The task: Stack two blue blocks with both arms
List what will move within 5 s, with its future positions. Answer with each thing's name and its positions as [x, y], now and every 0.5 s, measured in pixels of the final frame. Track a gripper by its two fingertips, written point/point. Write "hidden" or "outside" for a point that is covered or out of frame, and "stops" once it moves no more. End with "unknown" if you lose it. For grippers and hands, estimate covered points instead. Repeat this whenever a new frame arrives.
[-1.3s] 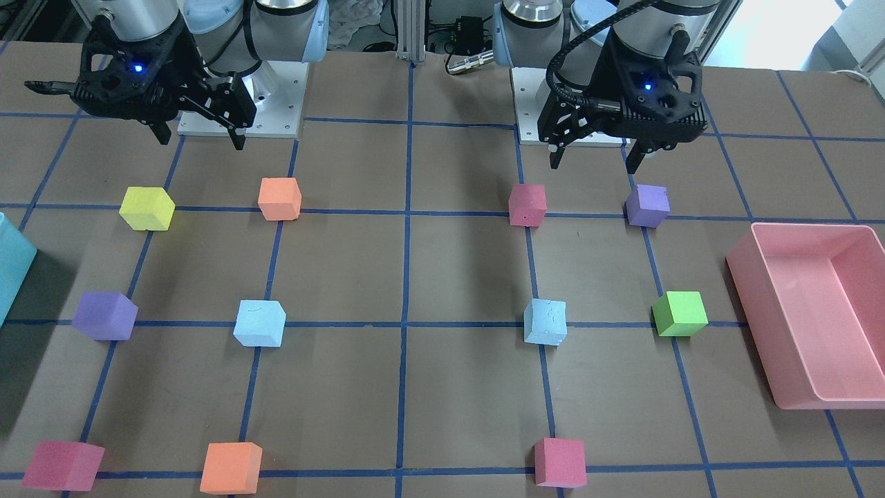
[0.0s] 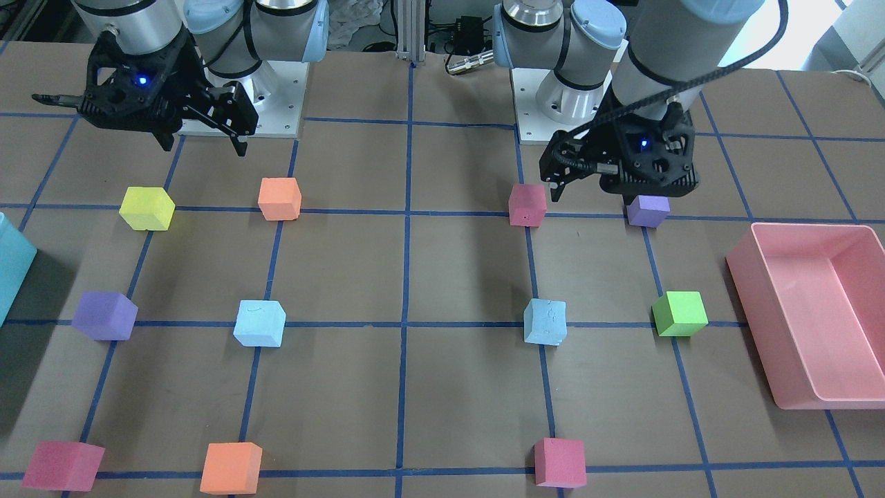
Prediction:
light blue block: [260, 322] [260, 322] [260, 322] [260, 322] [260, 322] [281, 318] [328, 300] [379, 279] [405, 268] stops
light blue block: [545, 321] [545, 321] [545, 321] [545, 321] [545, 321] [545, 321] [545, 321] [545, 321] [544, 319] [541, 316] [523, 306]
robot's left gripper: [613, 220]/[550, 217] [587, 280]/[532, 279] [576, 304]/[525, 302] [581, 314]/[530, 313] [579, 321]/[529, 320] [574, 325]/[525, 324] [570, 327]/[521, 325] [559, 331]/[530, 330] [558, 331]/[531, 328] [555, 328]/[528, 325] [549, 318]/[520, 316]
robot's right gripper: [243, 168]/[177, 163] [254, 258]/[193, 255] [268, 317]/[212, 314] [277, 327]/[224, 324] [275, 329]/[237, 327] [283, 325]/[251, 323] [368, 294]/[337, 293] [404, 274]/[377, 275] [417, 269]/[390, 269] [425, 267]/[379, 269] [401, 275]/[350, 275]

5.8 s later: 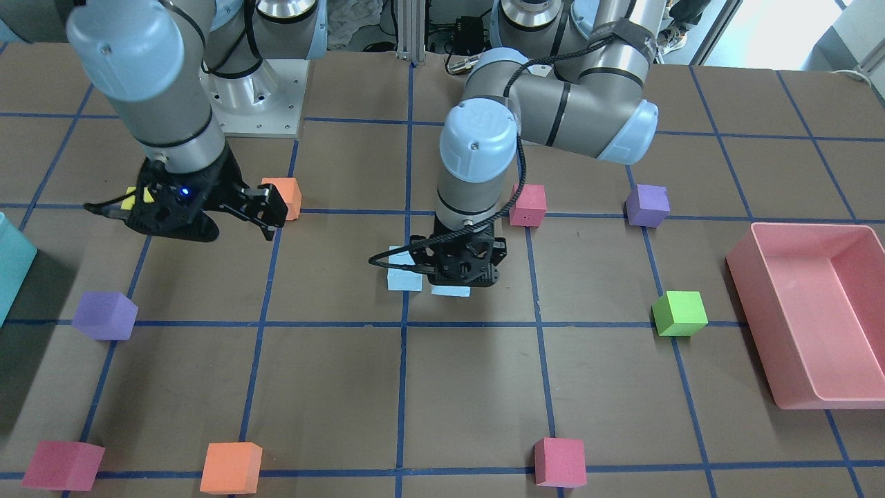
light blue block: [451, 273] [429, 261] [408, 249] stops
robot's left gripper: [469, 280]/[440, 280] [425, 256]/[396, 256] [415, 254]/[387, 253] [417, 251]/[389, 250] [418, 251]/[391, 251] [417, 257]/[390, 256] [418, 261]/[391, 260] [426, 259]/[384, 259] [440, 253]/[387, 252] [514, 235]/[456, 231] [630, 187]/[562, 184]
robot's right gripper: [264, 229]/[201, 220] [247, 199]/[181, 189] [246, 188]/[178, 182] [233, 184]/[163, 181] [227, 168]/[159, 160] stops

